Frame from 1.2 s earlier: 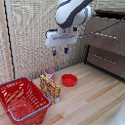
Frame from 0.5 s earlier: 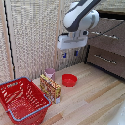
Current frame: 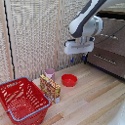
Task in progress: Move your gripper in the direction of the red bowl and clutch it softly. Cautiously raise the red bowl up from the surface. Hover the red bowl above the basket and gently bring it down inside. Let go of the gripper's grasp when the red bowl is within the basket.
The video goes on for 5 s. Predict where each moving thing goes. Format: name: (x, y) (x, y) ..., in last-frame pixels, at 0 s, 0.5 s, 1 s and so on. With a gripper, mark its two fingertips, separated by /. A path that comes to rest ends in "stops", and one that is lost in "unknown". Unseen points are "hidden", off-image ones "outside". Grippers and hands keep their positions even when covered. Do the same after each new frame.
red bowl: (69, 80) (69, 80) (69, 80) (71, 80) (73, 81) (73, 77) (74, 67) (72, 58) (63, 51) (51, 49) (36, 54)
gripper: (84, 60)/(74, 61) (85, 69)/(75, 70) (85, 77)/(76, 79) (84, 81)/(77, 82) (81, 81)/(80, 81) (81, 76)/(81, 76) (83, 67)/(83, 67) (83, 54)/(82, 55) (74, 48)/(74, 48) (61, 49)/(61, 49) (47, 53)/(46, 53)

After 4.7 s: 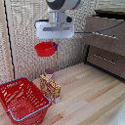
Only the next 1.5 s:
red bowl: (46, 49) (29, 57) (23, 73) (18, 85)
gripper: (55, 50)/(55, 50) (41, 57)/(40, 57) (30, 77)/(29, 77) (29, 84)/(29, 84)

